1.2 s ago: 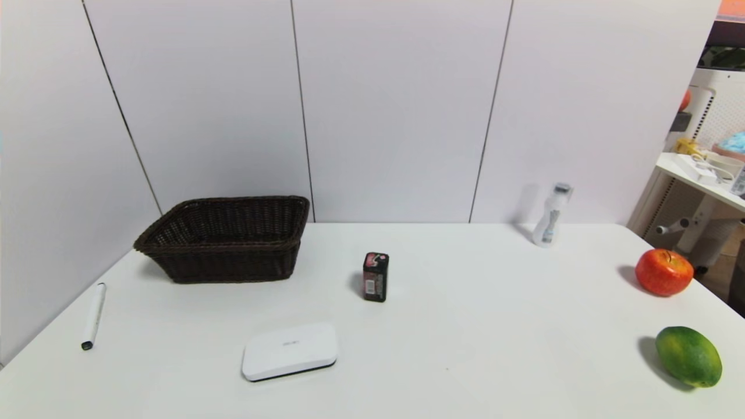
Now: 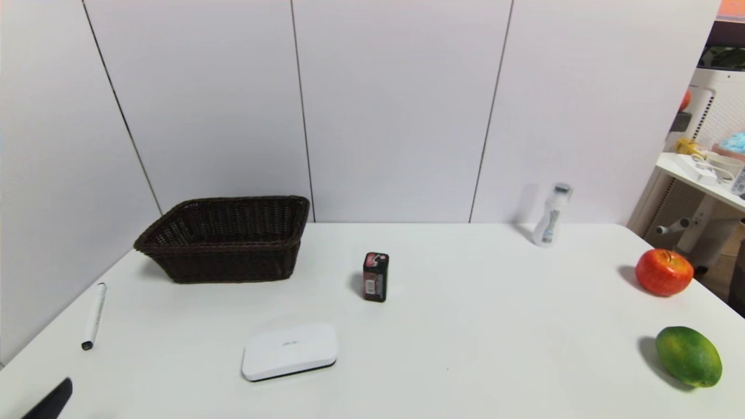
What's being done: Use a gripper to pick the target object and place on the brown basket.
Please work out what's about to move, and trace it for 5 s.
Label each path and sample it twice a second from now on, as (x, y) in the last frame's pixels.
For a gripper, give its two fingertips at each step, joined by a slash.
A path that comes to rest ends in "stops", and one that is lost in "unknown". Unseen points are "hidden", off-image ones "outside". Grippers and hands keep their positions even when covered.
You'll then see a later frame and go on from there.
small black and pink carton: (375, 277) (375, 277) (375, 277) (375, 277) (374, 276) (374, 275) (375, 263) (350, 213) (291, 141) hidden hidden
robot's left gripper: outside/(50, 380) (150, 192)/(208, 233) (321, 197)/(357, 238) (356, 233)/(378, 276) (361, 243)/(380, 282) (371, 239)/(389, 276) (378, 257)/(386, 273) (374, 202)/(383, 216) (270, 139)/(282, 150) (243, 181)/(259, 192) (231, 190)/(255, 206)

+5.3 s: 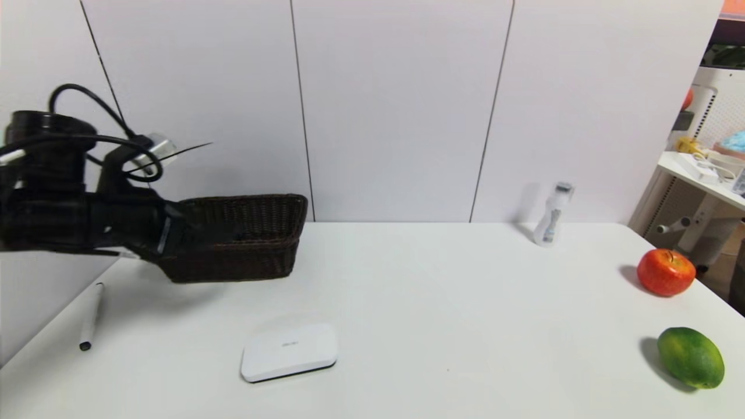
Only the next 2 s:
robot's left gripper: (199, 203)/(229, 223) (52, 341)/(112, 388) outside outside outside

